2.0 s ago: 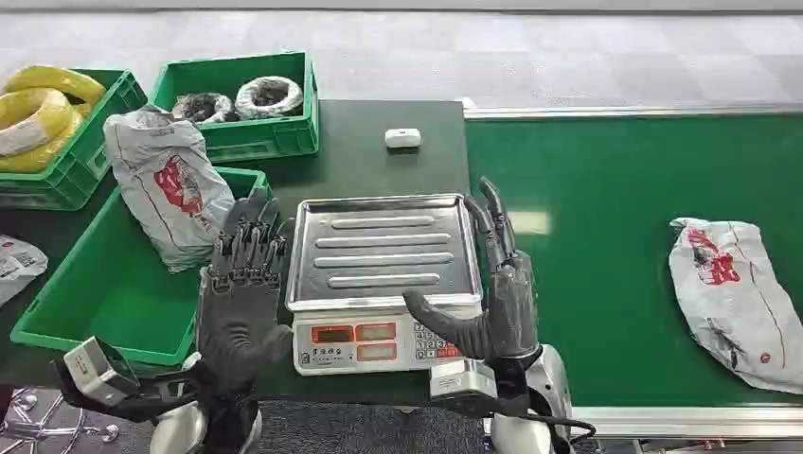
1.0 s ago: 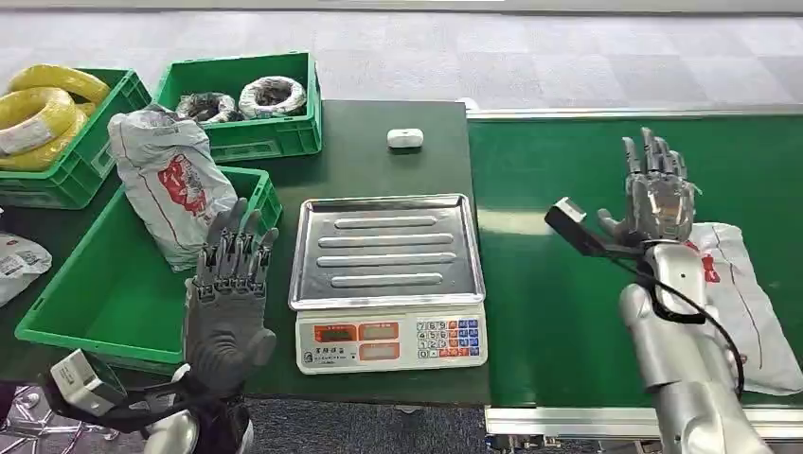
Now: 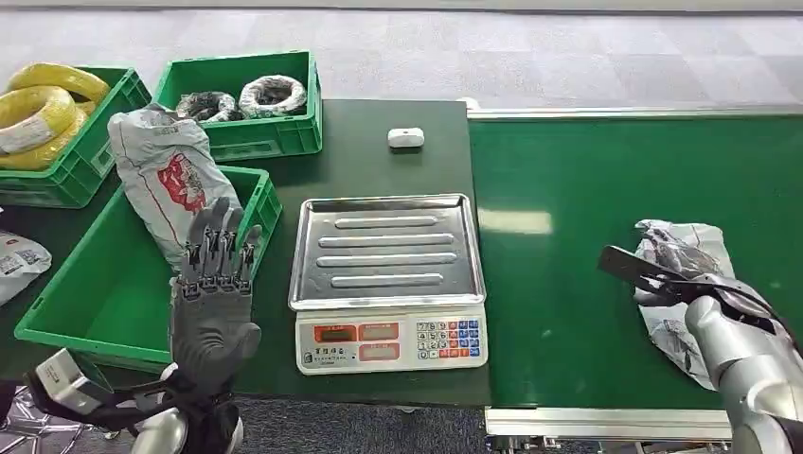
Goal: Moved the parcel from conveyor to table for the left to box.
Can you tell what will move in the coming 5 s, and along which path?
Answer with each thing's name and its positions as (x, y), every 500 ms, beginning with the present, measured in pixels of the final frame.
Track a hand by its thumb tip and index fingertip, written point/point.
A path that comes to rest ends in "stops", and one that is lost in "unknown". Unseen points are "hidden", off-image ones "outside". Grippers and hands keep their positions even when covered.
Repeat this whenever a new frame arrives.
small grey parcel with red print: (696, 306) (686, 306) (675, 307) (656, 310) (644, 311) (633, 311) (623, 311) (612, 311) (601, 311) (589, 311) (578, 311)
left robot hand: (255, 329)/(257, 227) (247, 320)/(247, 222) (249, 308)/(249, 218) (252, 308)/(250, 222) (248, 314)/(243, 224) (245, 318)/(239, 225) (242, 319)/(238, 226) (240, 321)/(237, 227) (234, 325)/(231, 231) stops
right robot hand: (637, 297)/(646, 231) (641, 305)/(642, 241) (681, 350)/(677, 294) (669, 341)/(662, 290) (653, 310)/(651, 275) (627, 303)/(626, 268) (594, 312)/(587, 266) (560, 321)/(548, 264) (546, 277)/(548, 213) (538, 220)/(557, 150) (534, 208)/(562, 142)

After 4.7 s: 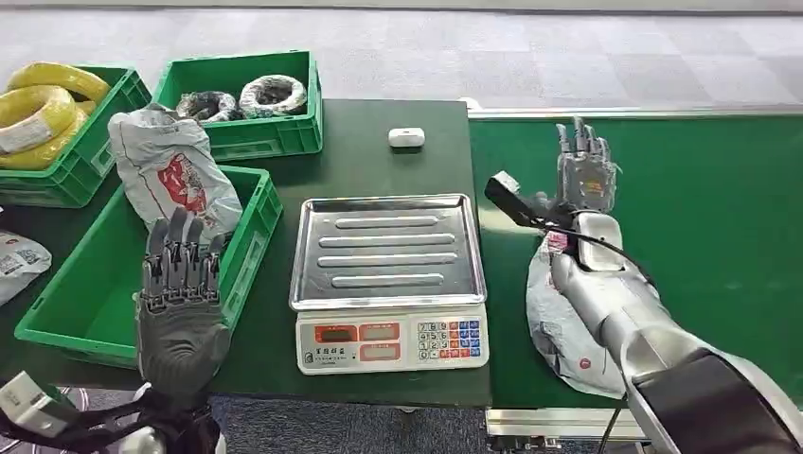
small grey parcel with red print: (585, 311) (574, 311) (563, 311) (552, 311) (542, 312) (535, 312) (530, 311) stops
digital weighing scale: (388, 283) (388, 283) (388, 283) (388, 283) (388, 283) (388, 283) (377, 285) stops
large grey parcel with red and black print: hidden hidden hidden hidden hidden (795, 268) (789, 273) (786, 279) (783, 285) (780, 290) (777, 294)
left robot hand: (225, 331)/(220, 237) (233, 326)/(229, 231) (241, 322)/(239, 226) (245, 321)/(243, 225) (246, 323)/(243, 227) (246, 322)/(242, 228) (245, 318)/(239, 225) (237, 321)/(231, 228) (224, 325)/(217, 231) (209, 325)/(201, 231) (195, 325)/(186, 231)
right robot hand: (534, 197)/(561, 125) (533, 216)/(563, 153) (532, 235)/(566, 181) (522, 253)/(550, 205) (506, 272)/(522, 227) (494, 282)/(503, 239) (479, 291)/(490, 246) (480, 275)/(493, 232) (502, 271)/(508, 228) (527, 291)/(524, 242) (552, 311)/(541, 255)

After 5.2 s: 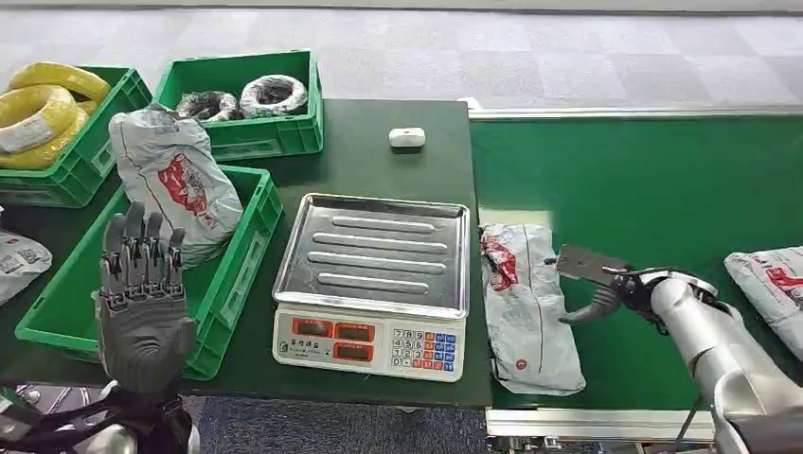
small grey parcel with red print: (527, 310) (507, 310) (487, 311) (472, 281) (431, 172) (396, 212) (393, 230) (397, 232) stops
digital weighing scale: (373, 286) (357, 289) (341, 291) (330, 292) (350, 289) (356, 288) stops
large grey parcel with red and black print: (775, 296) (765, 293) (754, 290) (747, 288) (753, 302) (752, 308) (747, 310) (742, 312) (736, 314) (728, 315) (718, 315)
left robot hand: (189, 325)/(179, 231) (195, 320)/(185, 227) (201, 315)/(190, 222) (184, 330)/(170, 234) (165, 339)/(150, 242) (205, 311)/(194, 226) (249, 273)/(227, 186) (291, 234)/(254, 142) (336, 210)/(302, 112) (379, 246)/(406, 149) (376, 272)/(400, 208)
right robot hand: (562, 319)/(547, 261) (520, 324)/(510, 277) (477, 330)/(474, 292) (449, 290)/(444, 261) (448, 181)/(459, 119) (379, 136)/(378, 77) (407, 147)/(435, 90) (464, 168)/(534, 109) (515, 194)/(620, 135) (538, 238)/(651, 183) (541, 261)/(650, 208)

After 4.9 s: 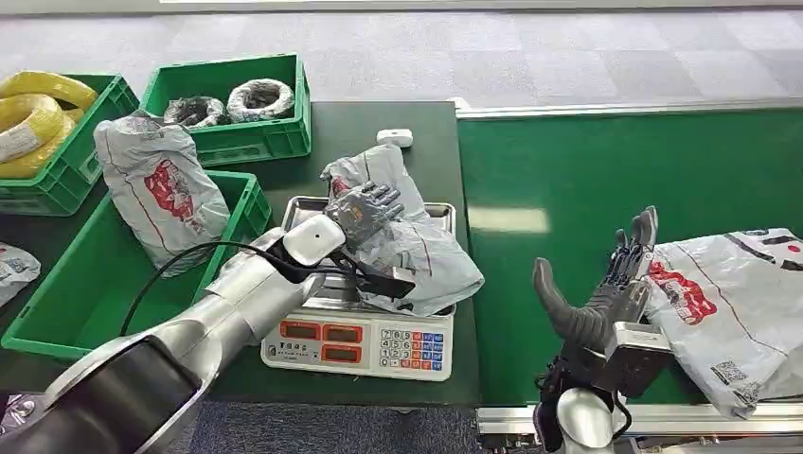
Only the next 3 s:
small grey parcel with red print: (400, 233) (399, 235) (363, 195) (326, 155) (225, 142) (144, 130) (142, 128)
large grey parcel with red and black print: (720, 315) (711, 316) (705, 316) (699, 316) (693, 316) (686, 316) (680, 316)
left robot hand: (376, 276)/(403, 207) (374, 256)/(388, 211) (347, 221)/(358, 178) (320, 186)/(329, 145) (231, 173)/(230, 132) (161, 163)/(152, 122) (163, 163)/(154, 124)
right robot hand: (541, 261)/(650, 208) (541, 262)/(650, 209) (539, 262)/(647, 209) (537, 262)/(645, 209) (533, 264)/(639, 209) (529, 265)/(634, 210) (528, 267)/(632, 213)

